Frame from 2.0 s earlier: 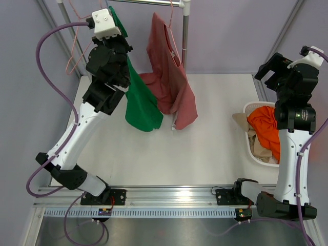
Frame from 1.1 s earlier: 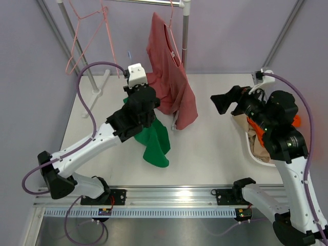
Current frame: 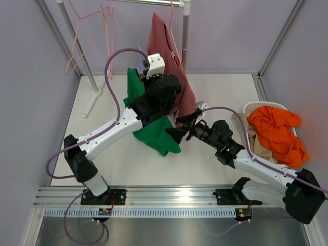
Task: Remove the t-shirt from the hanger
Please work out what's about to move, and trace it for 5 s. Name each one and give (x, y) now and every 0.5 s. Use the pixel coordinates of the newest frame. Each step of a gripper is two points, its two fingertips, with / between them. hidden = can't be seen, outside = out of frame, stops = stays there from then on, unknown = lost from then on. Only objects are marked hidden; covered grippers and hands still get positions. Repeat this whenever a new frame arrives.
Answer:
green t-shirt: (151, 117) (151, 116) (155, 117) (152, 118) (153, 122) (157, 119) (175, 119) (224, 105) (248, 76) (284, 84) (275, 130)
blue wire hanger: (147, 87) (146, 87) (145, 84) (142, 83) (134, 99) (123, 101) (121, 90) (122, 63) (120, 47) (116, 36) (113, 33)
robot's left gripper: (145, 77)/(145, 77) (144, 77)/(144, 77) (143, 72)/(143, 72) (137, 67)/(137, 67) (130, 93)/(130, 93) (112, 92)/(112, 92) (121, 79)/(121, 79) (124, 51)/(124, 51) (118, 33)/(118, 33) (114, 22)/(114, 22) (113, 16)/(113, 16)
robot's right gripper: (166, 129)/(176, 119) (169, 125)/(169, 125) (178, 139)/(178, 139) (175, 144)/(175, 144) (163, 126)/(163, 126) (168, 113)/(168, 113) (194, 89)/(194, 89) (246, 44)/(246, 44) (288, 14)/(288, 14) outside outside

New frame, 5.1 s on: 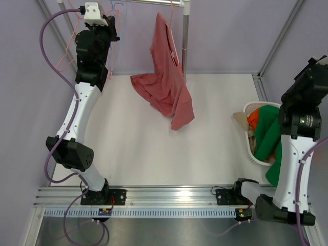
green t-shirt: (272, 138) (275, 129) (275, 131) (275, 133) stops
blue wire hanger: (113, 33) (117, 34) (117, 35) (116, 35) (114, 35) (117, 35) (112, 36) (113, 34) (109, 37) (100, 37) (95, 38)
dusty red t-shirt: (166, 80) (167, 80) (167, 80) (167, 80) (167, 80) (167, 80) (167, 80) (163, 76) (163, 76) (152, 79) (153, 93)
pink wire hanger: (172, 41) (172, 41) (172, 41) (172, 41) (172, 41) (172, 41) (172, 41) (170, 36) (164, 35) (145, 39) (142, 55)
robot's left gripper: (112, 17)/(112, 17) (113, 21)/(113, 21) (108, 22)/(116, 21) (112, 14)/(125, 13) (145, 21)/(164, 18) (169, 41)/(184, 41) (172, 42)/(180, 42) (169, 41)/(169, 41) (162, 35)/(162, 35) (144, 29)/(144, 29) (142, 53)/(142, 53)
robot's right gripper: (322, 68)/(322, 68) (309, 89)/(309, 89) (299, 75)/(312, 88) (287, 63)/(301, 74) (272, 57)/(287, 65) (270, 60)/(285, 68) (269, 61)/(285, 69) (269, 61)/(284, 69) (266, 61)/(281, 69) (257, 61)/(273, 67) (225, 82)/(240, 81)

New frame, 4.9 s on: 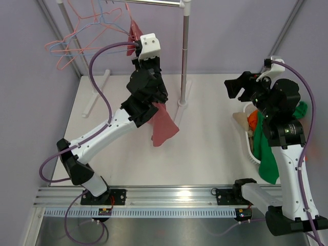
blue wire hanger: (94, 38) (98, 37) (116, 30) (109, 33) (111, 33) (115, 33) (118, 34) (116, 34) stops
dusty red t-shirt: (153, 92) (159, 101) (163, 105) (162, 106) (163, 105) (163, 104) (160, 101) (170, 96) (181, 91) (213, 94) (260, 82)
pink wire hanger: (141, 54) (150, 62) (165, 73) (167, 73) (165, 70) (158, 67) (148, 67) (142, 76) (137, 85) (136, 58) (133, 35)
robot's left gripper: (141, 51)/(141, 51) (148, 61)/(148, 61) (166, 68)/(166, 68) (171, 67)/(171, 67) (168, 65)/(168, 65) (161, 56)/(161, 56) (146, 62)/(146, 62) (136, 88)/(136, 88) (131, 91)/(131, 91) (135, 53)/(135, 53) (131, 29)/(131, 29)
robot's right gripper: (226, 81)/(240, 81) (210, 103)/(221, 100) (197, 118)/(207, 112) (178, 121)/(186, 113) (175, 116)/(175, 116) (177, 127)/(177, 127) (168, 120)/(168, 120) (174, 103)/(174, 103) (198, 64)/(198, 64) (254, 33)/(254, 33) (310, 3)/(310, 3)

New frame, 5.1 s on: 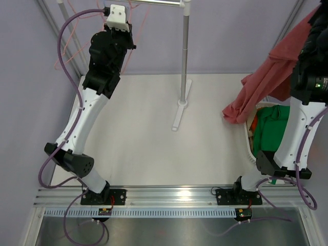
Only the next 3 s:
dusty red t-shirt: (274, 76) (283, 99) (277, 119) stops
pink wire hanger: (132, 31) (132, 31) (133, 36) (134, 38) (133, 37) stops
robot's left gripper: (130, 25)/(130, 25) (131, 23)/(131, 23) (132, 31)/(132, 31) (131, 36)/(133, 36) (119, 36)/(136, 37) (101, 64)/(124, 64) (94, 103)/(115, 102)
robot's right gripper: outside outside (319, 83)/(319, 83) (299, 82)/(315, 99) (296, 74)/(313, 90) (243, 69)/(262, 76) (216, 93)/(233, 95)

